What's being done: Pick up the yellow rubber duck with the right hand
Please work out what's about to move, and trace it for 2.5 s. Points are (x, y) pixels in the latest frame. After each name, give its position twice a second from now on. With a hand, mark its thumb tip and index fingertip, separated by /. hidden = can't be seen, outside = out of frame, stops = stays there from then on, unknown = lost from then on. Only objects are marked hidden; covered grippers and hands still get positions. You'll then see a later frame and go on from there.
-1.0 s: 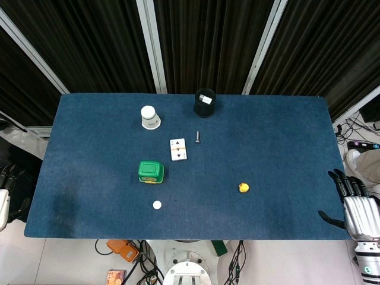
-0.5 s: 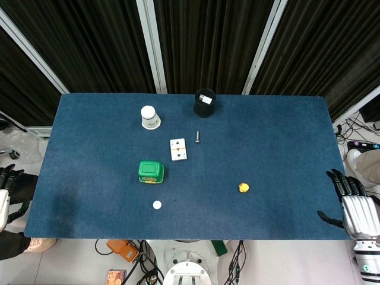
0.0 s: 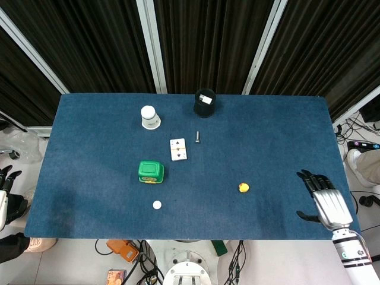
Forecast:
right robot hand: (297, 212)/(297, 173) (268, 204)/(261, 178) (257, 197)/(251, 176) (248, 193)/(244, 177) (244, 192)/(241, 181) (243, 189)/(242, 179)

